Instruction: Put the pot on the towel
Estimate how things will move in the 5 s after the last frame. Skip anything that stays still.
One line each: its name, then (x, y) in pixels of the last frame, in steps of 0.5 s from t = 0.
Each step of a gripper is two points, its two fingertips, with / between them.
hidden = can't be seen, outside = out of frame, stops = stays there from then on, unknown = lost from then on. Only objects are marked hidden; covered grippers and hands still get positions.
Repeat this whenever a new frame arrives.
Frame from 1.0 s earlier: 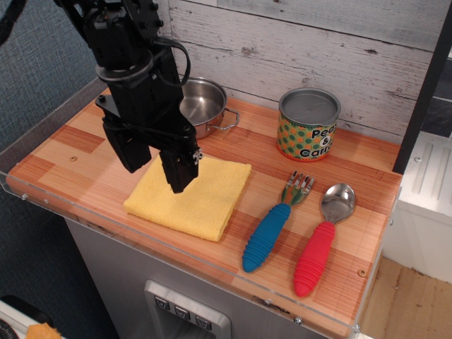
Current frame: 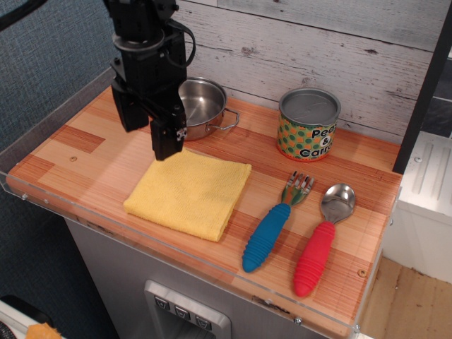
small steel pot: (188, 109) (188, 109) (188, 109) (188, 108) (187, 107) (187, 105) (176, 104) (173, 85) (178, 100) (184, 133) (194, 157)
black robot gripper: (134, 129)/(166, 157) (153, 111)/(171, 139) (168, 106)/(179, 133) (183, 109)/(191, 136) (186, 115)/(194, 142) (187, 124)/(192, 142) (179, 125)/(183, 133) (180, 109)/(184, 117) (183, 127)/(187, 136) (188, 166)/(193, 175) (197, 191)/(201, 201)

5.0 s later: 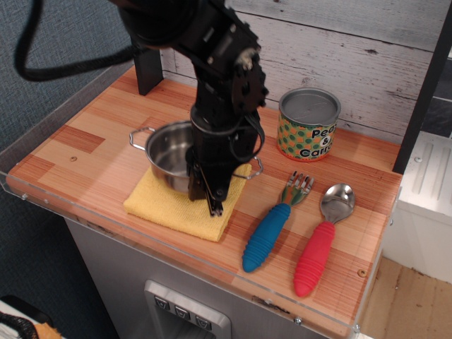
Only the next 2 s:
small steel pot: (194, 157) (195, 170) (194, 174) stops
black robot gripper: (197, 191)/(201, 201) (196, 201)/(200, 213) (191, 201)/(197, 219) (174, 166)/(192, 205) (167, 126)/(201, 153)

